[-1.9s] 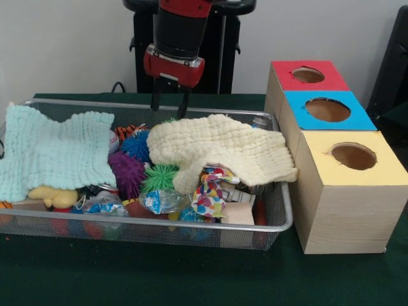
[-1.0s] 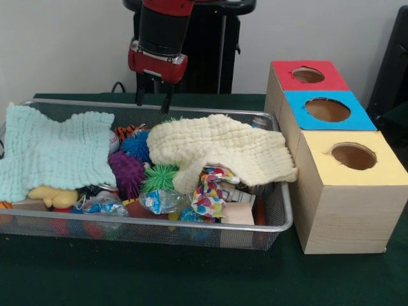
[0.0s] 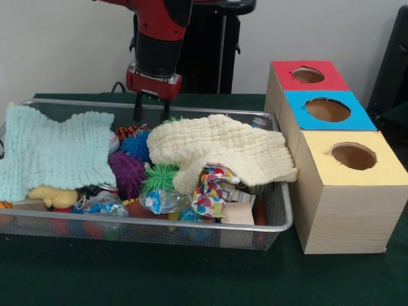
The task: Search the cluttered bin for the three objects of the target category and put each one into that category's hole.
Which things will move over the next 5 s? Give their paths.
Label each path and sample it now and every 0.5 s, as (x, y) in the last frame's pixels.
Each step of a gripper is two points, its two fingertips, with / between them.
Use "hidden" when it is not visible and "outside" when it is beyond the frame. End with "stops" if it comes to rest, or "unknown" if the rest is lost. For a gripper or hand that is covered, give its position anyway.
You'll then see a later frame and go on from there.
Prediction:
gripper: (160, 126)/(141, 121) (157, 128)/(139, 123) (156, 128)/(138, 123) (154, 128)/(135, 123) (145, 128)/(126, 122) (143, 127)/(124, 122) (144, 128)/(125, 122) (138, 132)/(138, 132) (138, 131)/(138, 131) (129, 101)/(129, 101) (131, 92)/(131, 92)

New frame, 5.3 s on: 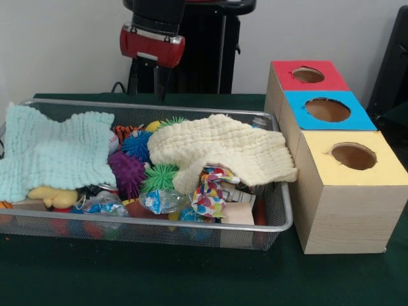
small plush tiger: (129, 135) (129, 135) (129, 135) (129, 135) (129, 135) (129, 136) (130, 138) (131, 139) (131, 136) (136, 124) (146, 103)
gripper: (147, 99)/(140, 97) (160, 106)/(138, 101) (162, 113)/(140, 108) (163, 128)/(143, 123) (154, 133)/(134, 128) (134, 131)/(115, 126) (138, 145)/(120, 140) (137, 150)/(119, 145) (123, 148)/(123, 148) (130, 132)/(130, 132) (137, 104)/(137, 104)

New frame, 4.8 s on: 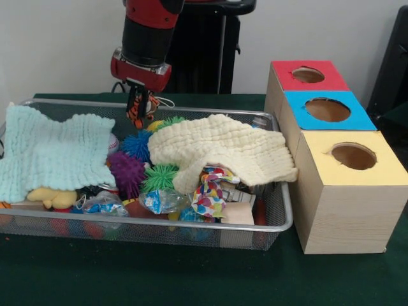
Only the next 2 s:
small plush tiger: (142, 110) (151, 93) (193, 82) (228, 75) (244, 71)
gripper: (136, 110)/(136, 110) (146, 96)/(146, 96) (191, 85)/(191, 85) (222, 78)/(222, 78) (254, 68)/(254, 68)

